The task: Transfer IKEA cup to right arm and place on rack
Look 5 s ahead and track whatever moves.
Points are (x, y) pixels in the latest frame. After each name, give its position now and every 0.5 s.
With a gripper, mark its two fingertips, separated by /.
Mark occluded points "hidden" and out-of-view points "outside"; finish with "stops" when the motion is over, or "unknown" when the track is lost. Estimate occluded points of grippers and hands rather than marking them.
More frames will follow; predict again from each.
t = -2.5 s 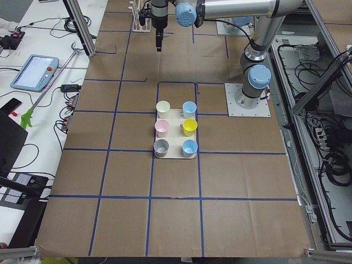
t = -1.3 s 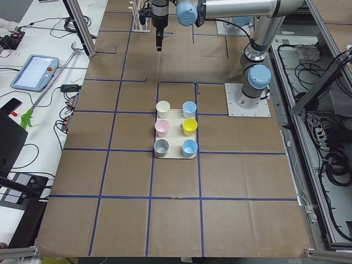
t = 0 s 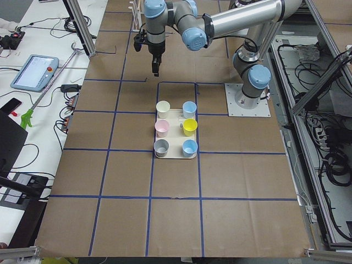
cream cup: (163, 109) (163, 109) (163, 109) (163, 109) (163, 109) (163, 110) (161, 107) (157, 96) (153, 84) (140, 68) (129, 52)
robot's left gripper: (157, 77)/(159, 64) (157, 87)/(159, 74) (155, 97)/(157, 84) (162, 104)/(163, 92) (165, 108)/(167, 96) (165, 111)/(166, 99) (164, 108)/(164, 105) (159, 97)/(159, 97) (154, 76)/(154, 76) (140, 60)/(140, 60) (130, 46)/(130, 46)
robot's right gripper: (164, 3)/outside (157, 6)/(163, 5) (158, 12)/(166, 15) (157, 7)/(162, 14) (157, 5)/(161, 13) (156, 6)/(161, 14) (157, 8)/(161, 15) (157, 8)/(161, 16) (157, 8)/(161, 16) (157, 8)/(161, 15) (155, 4)/(160, 12)

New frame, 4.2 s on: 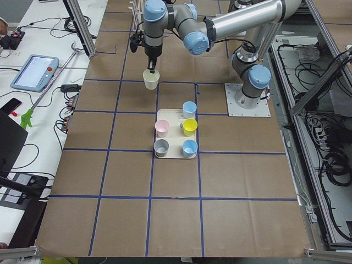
cream cup: (151, 79) (130, 59) (131, 46) (136, 35) (141, 27) (144, 26) (147, 25) stops
robot's left gripper: (149, 68)/(149, 68) (132, 53)/(132, 53) (132, 41)/(132, 40) (141, 30)/(141, 30) (151, 26)/(151, 26) (154, 25)/(154, 25) stops
robot's right gripper: (157, 8)/(161, 16) (156, 6)/(161, 15) (154, 1)/(159, 10) (153, 1)/(158, 9) (153, 1)/(158, 10) (152, 1)/(159, 11) (153, 9)/(161, 18) (154, 14)/(163, 23) (151, 17)/(160, 26) (147, 18)/(156, 27) (144, 20)/(154, 29)

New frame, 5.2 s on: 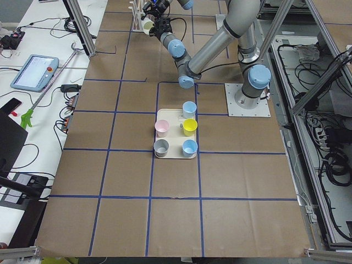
cream cup: (147, 25) (147, 26) (147, 26) (147, 26) (147, 26) (145, 25) (141, 16) (136, 7) (133, 1) hidden hidden
robot's left gripper: (154, 26)/(154, 25) (154, 25)/(155, 25) (154, 25)/(154, 25) (153, 25)/(155, 24) (149, 27)/(158, 24) (143, 37)/(156, 31) (131, 51)/(141, 42) (125, 63)/(130, 52) (136, 64)/(137, 53) (150, 57)/(150, 46) (164, 51)/(164, 40)
robot's right gripper: (143, 21)/(152, 30) (142, 22)/(151, 31) (142, 24)/(149, 31) (142, 24)/(149, 31) (142, 24)/(149, 31) (139, 22)/(146, 29) (133, 13)/(139, 19) (129, 1)/(133, 3) outside outside outside

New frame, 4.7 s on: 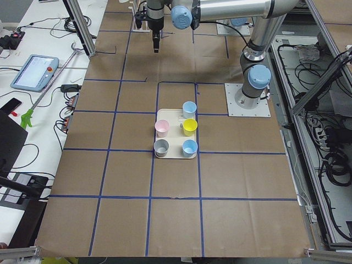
light blue cup: (189, 109) (189, 109) (189, 109) (189, 109) (189, 109) (189, 110) (189, 110) (189, 111) (187, 111) (173, 101) (148, 82)
robot's left gripper: (155, 54)/(155, 43) (167, 53)/(167, 42) (179, 74)/(179, 63) (186, 90)/(185, 78) (188, 98)/(188, 86) (191, 107)/(190, 95) (191, 110)/(190, 99) (190, 108)/(190, 104) (187, 105)/(187, 105) (173, 95)/(174, 95) (154, 85)/(154, 85)
robot's right gripper: outside (124, 0)/outside (127, 4)/outside (128, 5)/outside (127, 4)/outside (124, 3)/outside outside outside outside/(136, 6) (139, 3)/(144, 13) (140, 3)/(145, 13)

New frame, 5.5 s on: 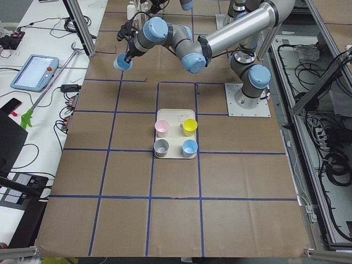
light blue cup: (122, 62) (128, 52) (134, 41) (140, 31) (145, 29) stops
robot's left gripper: (130, 61)/(130, 61) (124, 43)/(124, 43) (135, 38)/(136, 37) (148, 31)/(148, 31) (153, 30)/(153, 30) stops
robot's right gripper: (141, 4)/(146, 15) (141, 3)/(146, 14) (141, 4)/(146, 15) (142, 5)/(147, 16) (142, 6)/(148, 18) (142, 8)/(149, 20) (145, 15)/(151, 27) (144, 16)/(151, 28) (143, 17)/(151, 29) (142, 21)/(149, 33) (140, 22)/(148, 34)

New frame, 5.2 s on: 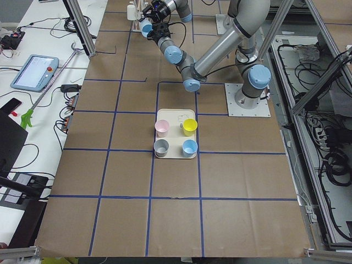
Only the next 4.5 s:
light blue cup: (146, 29) (146, 29) (146, 29) (146, 29) (146, 29) (143, 25) (136, 17) hidden hidden hidden
robot's left gripper: (153, 28)/(154, 28) (153, 28)/(154, 28) (151, 28)/(155, 27) (148, 30)/(159, 26) (143, 35)/(157, 30) (127, 42)/(140, 33) (115, 52)/(123, 40) (128, 56)/(131, 45) (156, 44)/(157, 33) (168, 45)/(168, 33)
robot's right gripper: (140, 22)/(147, 34) (140, 24)/(147, 33) (141, 25)/(146, 33) (141, 25)/(146, 33) (141, 25)/(146, 33) (139, 24)/(145, 32) (132, 13)/(136, 20) (129, 5)/(130, 8) outside outside

